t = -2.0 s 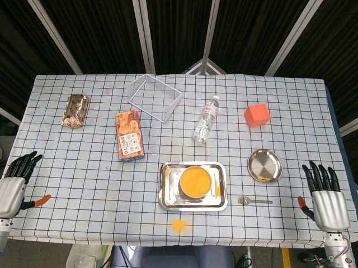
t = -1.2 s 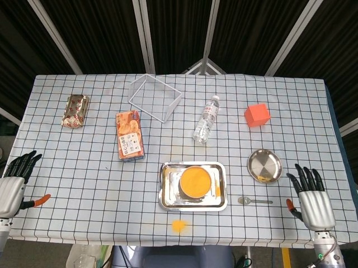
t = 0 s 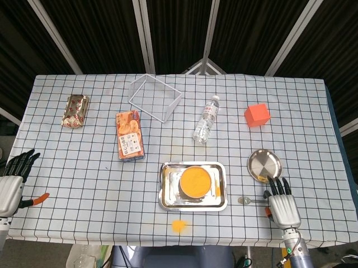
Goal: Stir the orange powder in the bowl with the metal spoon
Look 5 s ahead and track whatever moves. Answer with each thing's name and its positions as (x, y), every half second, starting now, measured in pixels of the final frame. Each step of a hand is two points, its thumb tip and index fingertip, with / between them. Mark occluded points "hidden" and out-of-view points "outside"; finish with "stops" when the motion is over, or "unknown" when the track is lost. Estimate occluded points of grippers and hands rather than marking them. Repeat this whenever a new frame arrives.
metal spoon: (254, 201) (254, 201) (254, 201) (254, 201) (254, 201) (254, 201) (252, 194) (241, 185) (217, 183) (213, 180) (207, 181)
right robot hand: (267, 208)/(265, 195) (261, 207)/(260, 195) (261, 205)/(260, 195) (261, 205)/(259, 196) (261, 205)/(260, 198) (261, 204)/(261, 198) (259, 196)/(259, 191) (248, 187)/(247, 182) (225, 184)/(222, 177) (221, 182)/(219, 176) (215, 182)/(212, 171)

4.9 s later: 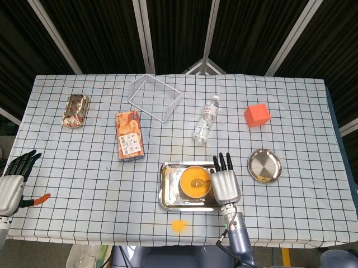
right robot hand: (215, 183)/(212, 174) (216, 182)/(212, 165) (224, 183)/(220, 164) (223, 186)/(219, 170) (222, 188)/(220, 176) (222, 187)/(219, 170) (222, 187)/(220, 177) (219, 188)/(215, 169) stops

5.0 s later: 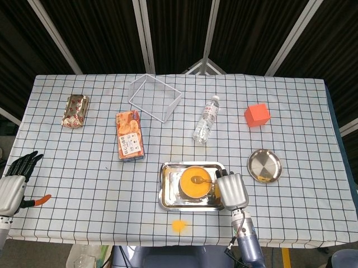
right robot hand: (219, 186)/(217, 171) (218, 186)/(216, 172) (216, 186)/(215, 173) (214, 185)/(212, 174) (214, 185)/(211, 175) (214, 186)/(212, 175) (213, 185)/(212, 175) (212, 183)/(210, 174) (210, 184)/(208, 175) (207, 185)/(204, 177) (214, 183)/(212, 175)

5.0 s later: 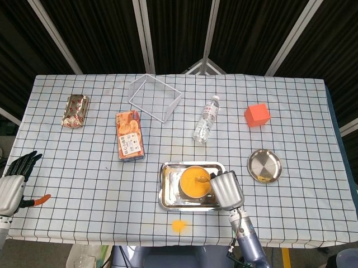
metal spoon: (211, 181) (215, 189) (210, 191) (206, 184) (208, 182) (213, 186) (213, 188) (210, 189) (208, 184) stops
right robot hand: (214, 183)/(212, 175) (216, 190)/(215, 184) (211, 193)/(209, 186) (208, 186)/(206, 179) (210, 184)/(207, 177) (214, 188)/(212, 181) (214, 190)/(212, 184) (210, 191)/(208, 185) (209, 186)/(207, 180) stops

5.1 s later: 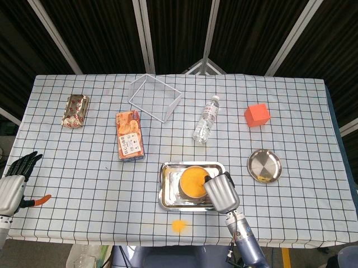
right robot hand: (209, 184)/(206, 178) (206, 183)/(203, 176) (204, 179)/(202, 173) (202, 178)/(200, 172) (204, 181)/(201, 175) (208, 182)/(205, 176) (206, 180)/(203, 173) (203, 179)/(200, 172) (206, 181)/(203, 175) (212, 183)/(210, 177) (209, 186)/(206, 179)

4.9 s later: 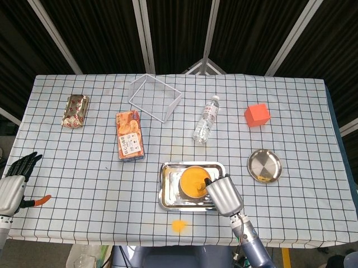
metal spoon: (209, 186) (209, 185) (204, 183) (200, 179) (205, 178) (205, 180) (208, 177) (237, 167) (265, 164) (274, 166) (276, 170)
right robot hand: (209, 186)/(206, 180) (209, 185)/(206, 178) (204, 183)/(201, 176) (200, 179)/(197, 172) (204, 178)/(201, 171) (204, 180)/(201, 174) (208, 177)/(204, 171) (238, 168)/(235, 159) (268, 166)/(267, 155) (276, 169)/(276, 157) (279, 172)/(279, 161)

